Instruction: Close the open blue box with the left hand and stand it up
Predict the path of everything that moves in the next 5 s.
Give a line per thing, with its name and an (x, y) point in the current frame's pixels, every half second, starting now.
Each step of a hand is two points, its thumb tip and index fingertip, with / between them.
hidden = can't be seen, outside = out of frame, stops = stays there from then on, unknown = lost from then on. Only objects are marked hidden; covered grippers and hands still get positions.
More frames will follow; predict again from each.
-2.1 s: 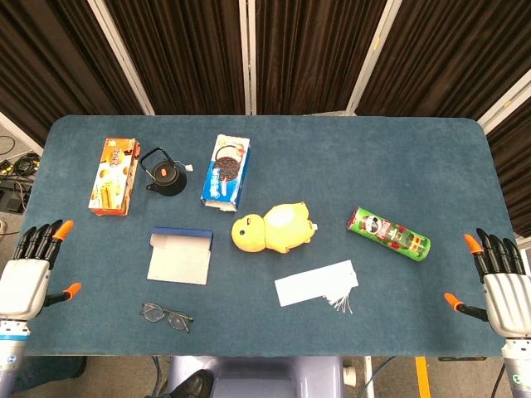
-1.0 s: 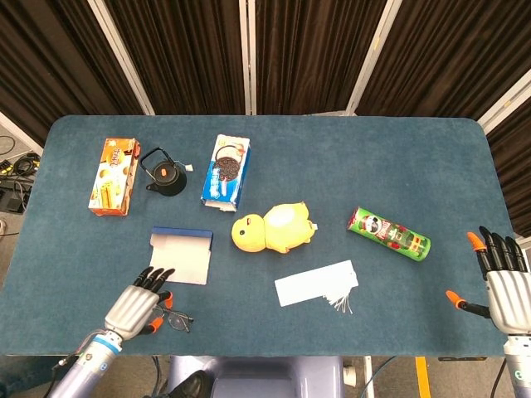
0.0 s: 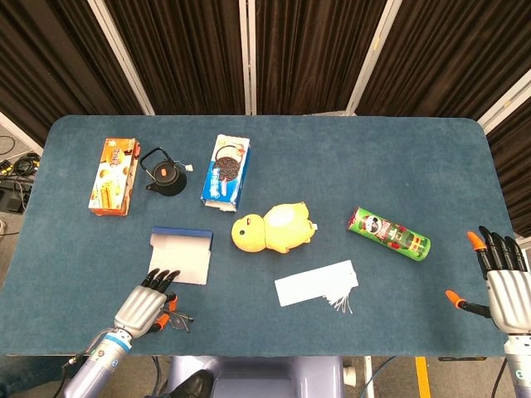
dark-rimmed eyeglasses: (167, 317) (167, 316) (165, 289) (173, 258) (180, 244) stops
left robot hand: (168, 314)/(172, 310) (168, 314)/(170, 311) (167, 290)/(169, 287) (173, 258)/(174, 254) (176, 249)/(181, 237) (174, 256)/(185, 203) (171, 254)/(183, 203) (169, 248)/(179, 197) (166, 267)/(178, 228) (169, 282)/(183, 254) (175, 284)/(188, 259)

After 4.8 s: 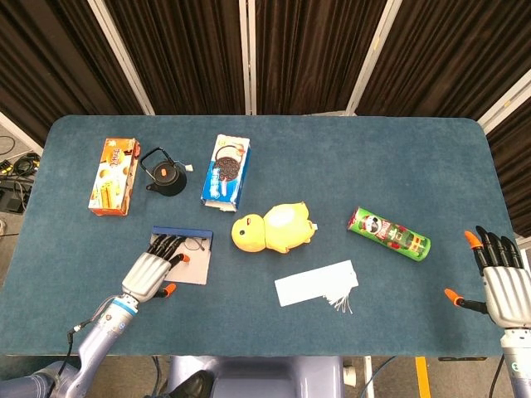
dark-rimmed eyeglasses: (181, 243) (181, 243) (181, 242) (182, 237) (184, 234) (184, 247) (178, 265) hidden hidden hidden hidden
blue glasses box: (180, 255) (180, 255) (180, 255) (181, 249) (183, 237) (186, 249) (180, 264) (177, 274) stops
left robot hand: (175, 285)/(188, 260) (175, 283)/(187, 258) (176, 283)/(187, 260) (175, 277)/(185, 258) (174, 256)/(184, 243) (176, 258)/(181, 252) (167, 268)/(172, 265) (167, 273)/(173, 269) (174, 277)/(186, 238) (170, 283)/(191, 235) (170, 286)/(189, 257)

